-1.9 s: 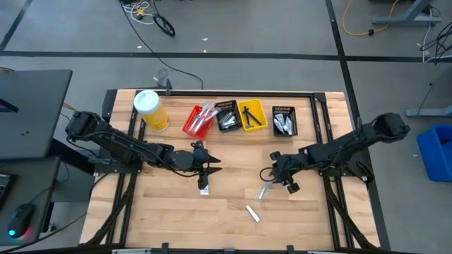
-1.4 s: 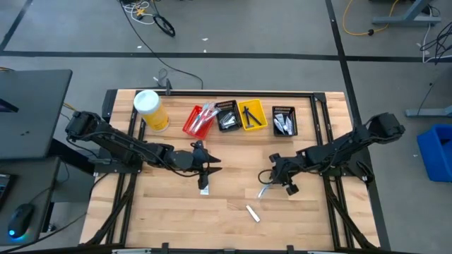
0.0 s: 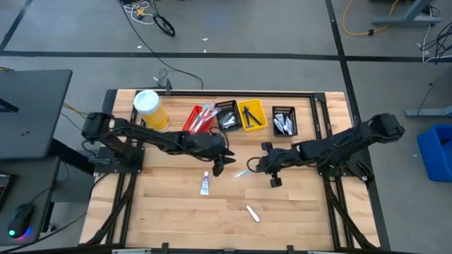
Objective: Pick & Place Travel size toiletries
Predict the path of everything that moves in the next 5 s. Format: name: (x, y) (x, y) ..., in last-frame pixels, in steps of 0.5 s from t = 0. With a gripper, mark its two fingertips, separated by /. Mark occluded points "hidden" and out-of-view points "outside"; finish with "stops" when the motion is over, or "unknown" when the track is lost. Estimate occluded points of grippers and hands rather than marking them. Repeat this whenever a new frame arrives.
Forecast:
plastic-wrapped toothbrush: (247, 171) (236, 162) (231, 156) (230, 153) (230, 151) (225, 139) (218, 124) (211, 115) stops
robot's left gripper: (233, 156)/(235, 162) (231, 157)/(233, 163) (227, 153)/(228, 159) (225, 153)/(226, 159) (225, 155)/(226, 155) (221, 148)/(221, 149) (206, 128)/(207, 128) (204, 123)/(204, 123) (199, 121)/(200, 122) (201, 117)/(204, 121) (206, 122)/(209, 125)
robot's right gripper: (256, 169)/(256, 168) (243, 159)/(243, 158) (238, 157)/(238, 156) (234, 153)/(234, 152) (235, 155)/(235, 152) (237, 154)/(238, 146) (241, 159)/(242, 149) stops

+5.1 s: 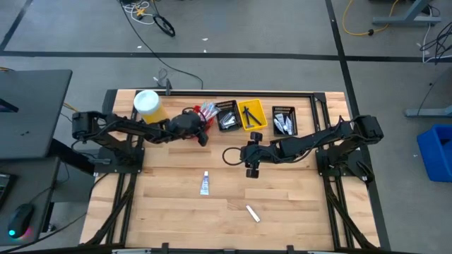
robot's left gripper: (207, 123)/(210, 127) (216, 143)/(219, 149) (212, 156)/(216, 163) (212, 155)/(216, 161) (212, 156)/(216, 162) (212, 156)/(216, 162) (213, 155)/(217, 162) (221, 161)/(222, 170) (228, 166)/(228, 175) (225, 163)/(226, 170) (225, 166)/(225, 168)
robot's right gripper: (241, 159)/(242, 150) (241, 168)/(242, 158) (248, 181)/(250, 170) (254, 206)/(256, 195) (252, 215)/(255, 205) (255, 213)/(255, 207) (254, 207)/(254, 206) (243, 190)/(243, 188) (231, 171)/(231, 169) (227, 168)/(227, 167) (227, 169)/(227, 167)

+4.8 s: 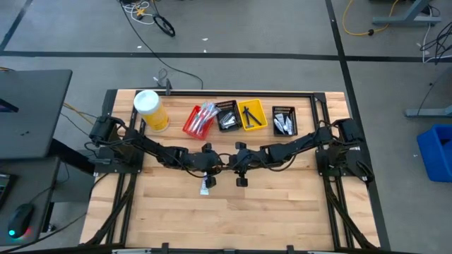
robot's left gripper: (225, 165)/(225, 169) (225, 166)/(225, 168) (232, 150)/(232, 151) (225, 118)/(226, 119) (223, 120)/(224, 121) (223, 118)/(226, 122) (227, 130)/(229, 134) (210, 165)/(213, 169) (204, 181)/(209, 184) (202, 177)/(208, 180) (201, 175)/(207, 179)
robot's right gripper: (227, 168)/(227, 166) (229, 170)/(229, 166) (253, 158)/(255, 147) (258, 155)/(261, 145) (256, 155)/(258, 146) stops

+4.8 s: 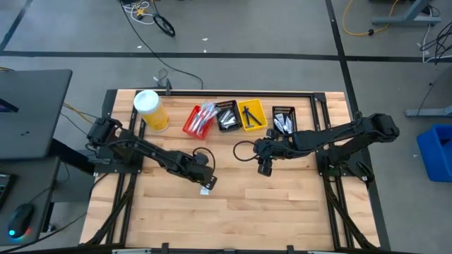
small toothpaste tube: (205, 183) (198, 182) (201, 185) (222, 169) (237, 154) (241, 143) (242, 139) (252, 133) (268, 124) (279, 118) (283, 116)
robot's left gripper: (202, 175)/(209, 179) (202, 177)/(208, 181) (202, 178)/(205, 181) (224, 170)/(226, 173) (241, 145)/(244, 149) (241, 135)/(244, 139) (242, 132)/(245, 135) (241, 131)/(245, 135) (239, 133)/(244, 139) stops
robot's right gripper: (255, 158)/(258, 149) (255, 158)/(257, 149) (255, 158)/(257, 149) (246, 168)/(248, 160) (240, 163)/(242, 157) (240, 152)/(243, 146) (241, 146)/(242, 144) (242, 144)/(242, 144) (252, 137)/(252, 137) (282, 130)/(282, 130) (285, 127)/(288, 126)

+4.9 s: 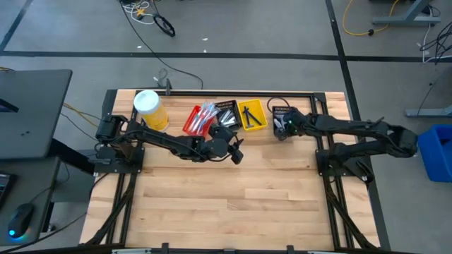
robot's left gripper: (237, 133)/(243, 140) (237, 137)/(241, 145) (211, 126)/(211, 127) (181, 123)/(181, 123) (170, 129)/(170, 130) (173, 136)/(173, 136) (175, 138)/(175, 139) stops
robot's right gripper: (285, 127)/(287, 127) (280, 125)/(283, 123) (278, 120)/(278, 120) (292, 129)/(292, 129) (297, 134)/(297, 134) (288, 140)/(288, 140) (285, 138)/(285, 137) stops

